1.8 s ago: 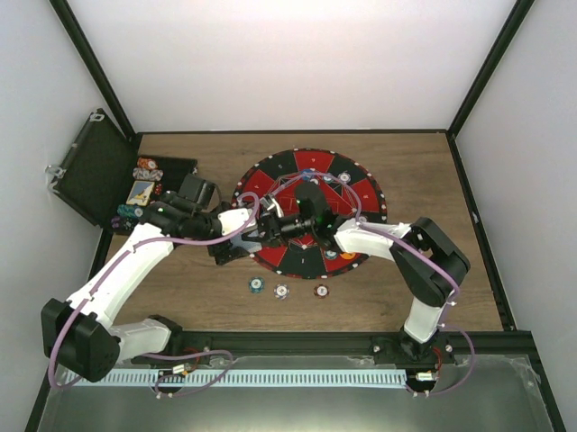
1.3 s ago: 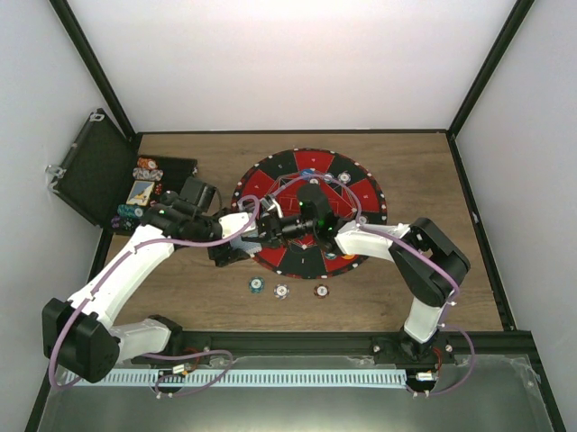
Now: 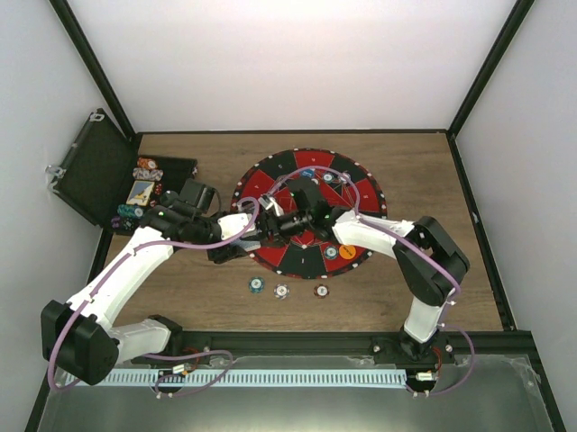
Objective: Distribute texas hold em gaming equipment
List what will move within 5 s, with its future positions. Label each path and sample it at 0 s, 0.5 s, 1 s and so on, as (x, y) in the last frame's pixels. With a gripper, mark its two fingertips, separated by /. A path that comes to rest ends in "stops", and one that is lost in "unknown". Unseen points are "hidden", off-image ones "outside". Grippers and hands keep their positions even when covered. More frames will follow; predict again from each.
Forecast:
deck of blue-backed cards: (244, 239) (244, 239) (242, 237) (238, 238) (232, 240) (231, 238) (232, 235) (234, 234) (237, 232) stops
blue-backed playing card: (245, 239) (248, 238) (252, 235) (259, 220) (266, 203) (255, 193) (240, 196) (240, 201) stops
blue-backed playing card: hidden hidden hidden hidden (230, 239) (231, 237) (232, 234) (234, 233) (237, 231) (241, 231) (242, 232)
robot's left gripper: (242, 232)/(247, 253) (240, 231)/(245, 253) (239, 228)/(245, 250) (239, 227)/(244, 249) (226, 230)/(233, 251) (226, 229)/(232, 250) (227, 227)/(234, 248) (227, 227)/(234, 248) (233, 224)/(239, 245) (236, 225)/(242, 245) (239, 226)/(244, 247)
robot's right gripper: (241, 237)/(251, 242) (251, 232)/(260, 235) (257, 228)/(260, 229) (258, 226)/(258, 226) (290, 202)/(290, 202) (264, 184)/(264, 184) (251, 195)/(255, 196) (254, 180)/(272, 184) (261, 219)/(275, 225) (244, 230)/(254, 235) (231, 234)/(240, 239)

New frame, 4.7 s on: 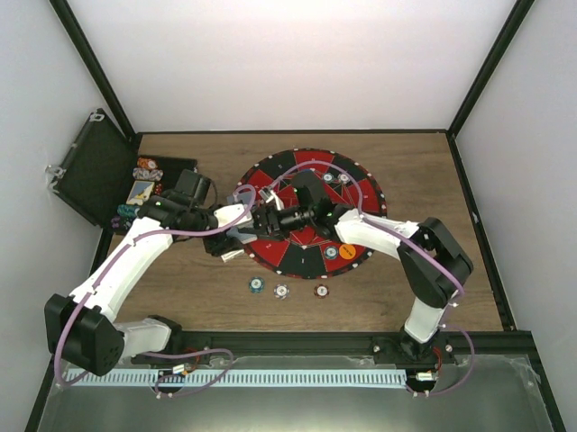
blue-backed playing card: (242, 231) (243, 232) (245, 231) (253, 227) (268, 214) (283, 198) (292, 185) (302, 172) (306, 166) stops
robot's right gripper: (238, 231)/(249, 236) (233, 235)/(241, 239) (245, 228)/(251, 231) (253, 224)/(256, 226) (261, 219)/(261, 219) (302, 168)/(302, 168) (305, 156)/(306, 156) (303, 147)/(323, 156) (293, 172)/(316, 178) (257, 223)/(272, 225) (242, 233)/(254, 236)

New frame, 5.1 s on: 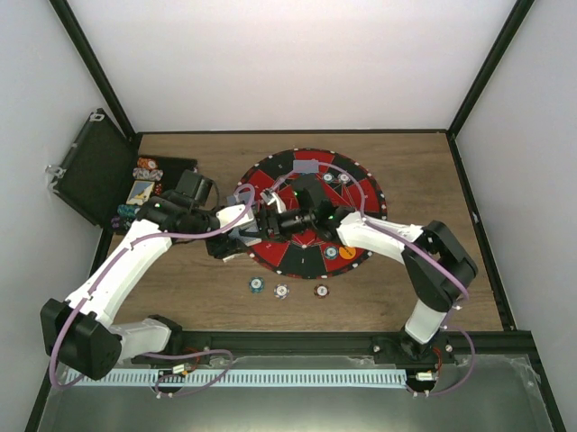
blue-backed playing card: (245, 233) (245, 234) (251, 233) (257, 230) (273, 225) (318, 226) (325, 245) (330, 251) stops
robot's right gripper: (240, 234)/(251, 237) (241, 232)/(250, 236) (248, 229)/(256, 232) (256, 227)/(259, 228) (271, 221)/(271, 221) (324, 226)/(324, 226) (327, 243)/(328, 243) (335, 246)/(340, 249) (335, 224)/(352, 231) (271, 229)/(286, 235) (246, 235)/(259, 241)

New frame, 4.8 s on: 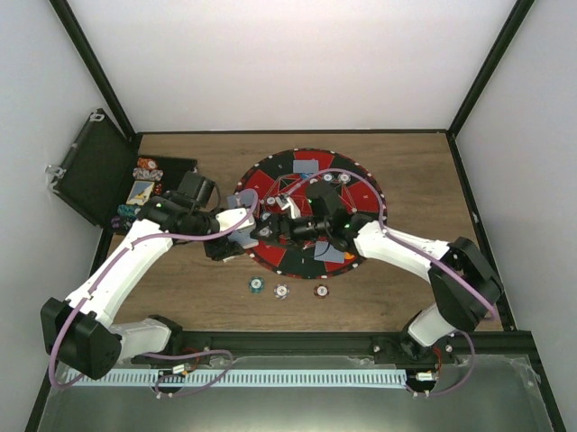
blue-backed playing card: (243, 236) (243, 236) (245, 235) (253, 233) (265, 227) (279, 198) (251, 183) (247, 192) stops
robot's right gripper: (251, 236)/(264, 242) (231, 236)/(243, 242) (237, 235)/(246, 240) (248, 230)/(254, 233) (261, 225)/(263, 226) (277, 197)/(277, 197) (251, 182)/(252, 183) (247, 187)/(256, 191) (249, 168)/(263, 171) (266, 190)/(280, 195) (249, 224)/(260, 227)

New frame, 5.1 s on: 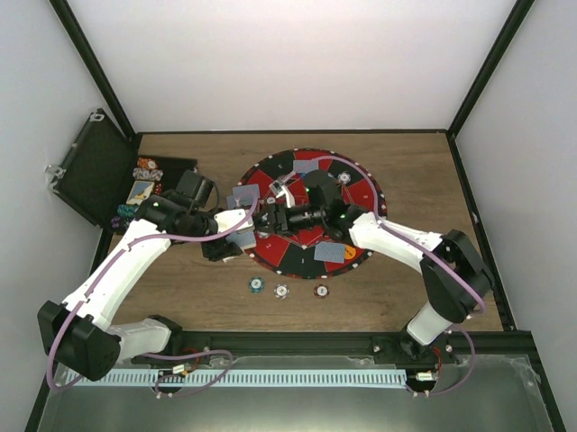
blue-backed playing card: (241, 237) (241, 236) (244, 235) (255, 231) (271, 220) (291, 206) (305, 168) stops
robot's right gripper: (246, 226)/(257, 229) (233, 235)/(242, 239) (235, 232)/(242, 236) (250, 227)/(256, 230) (263, 221)/(265, 222) (294, 200)/(294, 200) (313, 160)/(313, 161) (310, 150)/(313, 152) (318, 141)/(329, 147) (288, 182)/(305, 188) (266, 225)/(277, 231)

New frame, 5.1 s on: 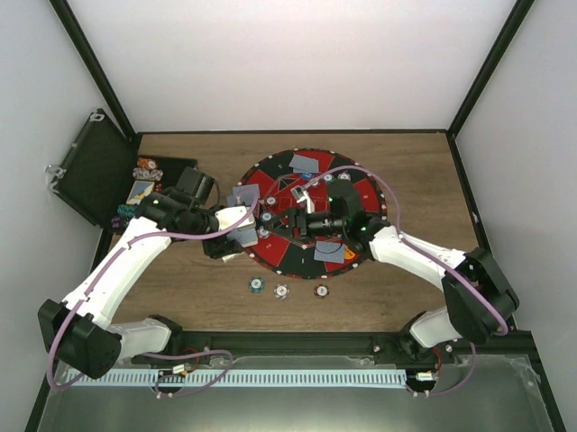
blue-backed playing card: (243, 234) (243, 234) (243, 234) (244, 233) (248, 232) (252, 231) (252, 229) (252, 229) (254, 229) (275, 227) (308, 225)
robot's right gripper: (264, 227)/(274, 232) (247, 227)/(257, 232) (235, 230)/(245, 235) (235, 230)/(244, 235) (249, 226)/(255, 229) (259, 224)/(260, 225) (275, 222)/(278, 224) (262, 229)/(268, 232) (262, 230)/(262, 230) (289, 222)/(289, 222) (329, 236)/(329, 236)

